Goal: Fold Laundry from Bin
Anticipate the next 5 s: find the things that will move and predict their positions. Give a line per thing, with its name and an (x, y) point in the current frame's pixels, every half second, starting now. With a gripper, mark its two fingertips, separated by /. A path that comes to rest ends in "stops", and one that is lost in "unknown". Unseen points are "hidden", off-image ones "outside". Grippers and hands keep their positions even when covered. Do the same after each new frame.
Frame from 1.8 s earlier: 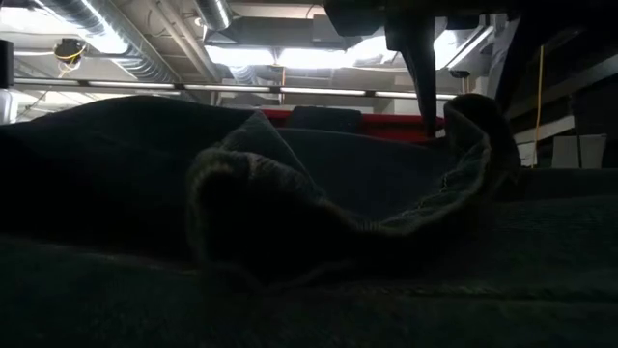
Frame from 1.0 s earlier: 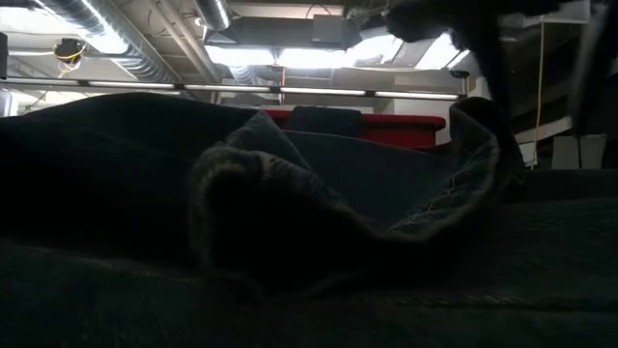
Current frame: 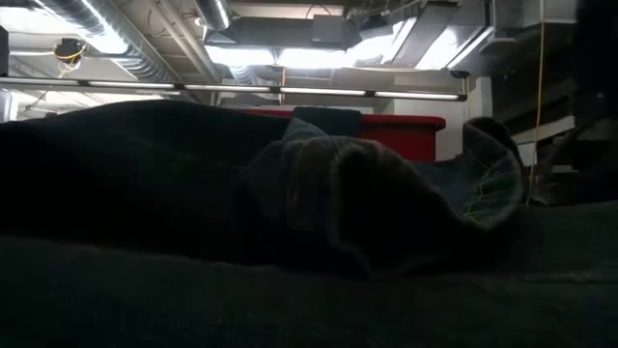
dark blue denim jeans: (304, 230) (309, 228) (309, 228) (309, 228) (309, 228) (309, 228) (309, 228) (309, 232) (311, 234) (314, 239) (316, 246)
right gripper: (591, 208)/(616, 211) (564, 213)/(587, 213) (543, 178)/(564, 180) (452, 41)/(502, 39) (442, 102)/(500, 117) (402, 123)/(466, 152) (400, 162)/(480, 200) (399, 204)/(483, 242) (422, 215)/(472, 242) (483, 214)/(509, 229) (560, 217)/(586, 229)

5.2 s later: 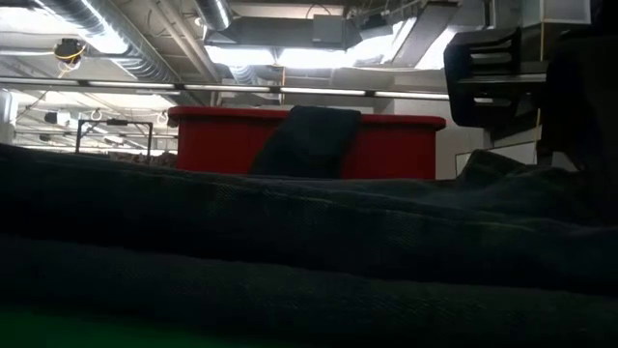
left gripper: outside outside outside (124, 162)/(141, 165) (99, 180)/(122, 177) (84, 192)/(111, 185) (77, 197)/(106, 190) (77, 196)/(95, 192) (81, 171)/(92, 170) (84, 147)/(93, 147) (78, 143)/(89, 143)
right gripper: (591, 218)/(616, 228) (592, 220)/(616, 229) (593, 221)/(616, 231) (594, 222)/(616, 232) (597, 224)/(616, 232) (592, 216)/(616, 224) (564, 195)/(600, 203) (465, 143)/(513, 157) (485, 209)/(559, 215) (497, 236)/(563, 238) (497, 238)/(560, 240)

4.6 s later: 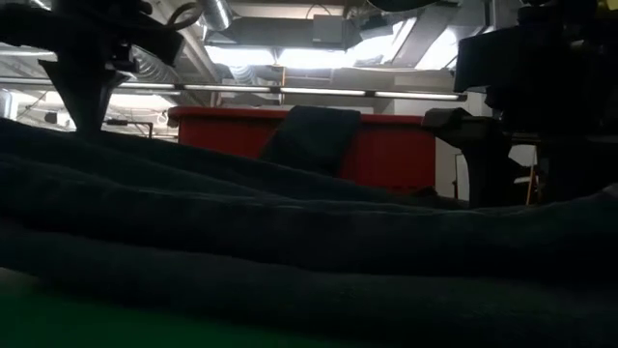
dark blue denim jeans: (311, 247) (313, 255) (315, 259) (318, 254) (335, 232) (333, 234) (326, 243) (320, 252) stops
left gripper: (84, 143)/(93, 143) (76, 142)/(88, 142) (48, 137)/(57, 138) (0, 126)/(2, 129) outside outside outside outside outside outside (41, 152)/(55, 154)
right gripper: (497, 238)/(560, 240) (497, 238)/(560, 240) (497, 238)/(560, 240) (484, 225)/(548, 228) (419, 162)/(486, 167) (403, 164)/(468, 168) (401, 182)/(462, 184) (398, 199)/(455, 200) (390, 203)/(440, 204) (380, 203)/(424, 204) (350, 203)/(387, 205)

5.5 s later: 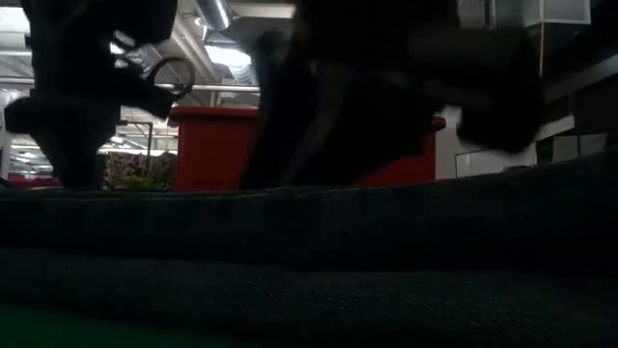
dark blue denim jeans: (319, 257) (319, 263) (319, 263) (319, 263) (319, 263) (319, 263) (321, 264) (322, 264) (318, 260) (303, 248) (280, 239)
left gripper: (73, 208)/(91, 206) (87, 227)/(106, 222) (138, 182)/(146, 182) (90, 182)/(95, 181) (42, 183)/(44, 180) (0, 186)/(0, 180) (0, 203)/(0, 197) (0, 216)/(1, 212) (0, 206)/(5, 202) (2, 124)/(4, 121) (12, 41)/(22, 38)
right gripper: (241, 201)/(272, 205) (249, 232)/(285, 237) (249, 232)/(285, 237) (305, 203)/(348, 211) (361, 173)/(411, 186) (415, 133)/(466, 152) (452, 124)/(504, 132) (496, 151)/(539, 158) (516, 198)/(565, 199) (514, 197)/(565, 198) (517, 205)/(563, 202)

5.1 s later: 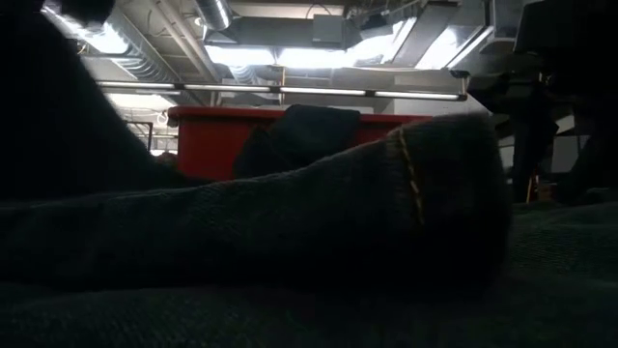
dark blue denim jeans: (275, 237) (256, 215) (261, 198) (281, 186) (300, 180) (307, 177) (314, 180) (325, 183) (339, 186) (345, 189) (352, 192)
right gripper: (518, 207)/(562, 203) (509, 142)/(561, 148) (494, 86)/(560, 89) (509, 83)/(570, 86) (516, 90)/(574, 93) (517, 92)/(575, 95) outside outside outside outside outside

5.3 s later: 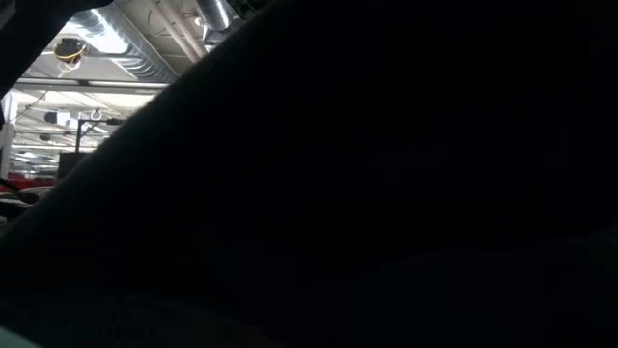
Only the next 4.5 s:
dark blue denim jeans: (355, 193) (360, 197) (365, 201) (365, 201) (366, 201) (368, 203) (371, 204) (373, 206) (375, 207) (384, 201)
left gripper: outside outside outside (378, 89)/(407, 89) (372, 110)/(401, 110) (372, 119)/(401, 119) (374, 127)/(403, 125) (376, 135)/(405, 131) (365, 121)/(394, 116) (352, 102)/(381, 97)

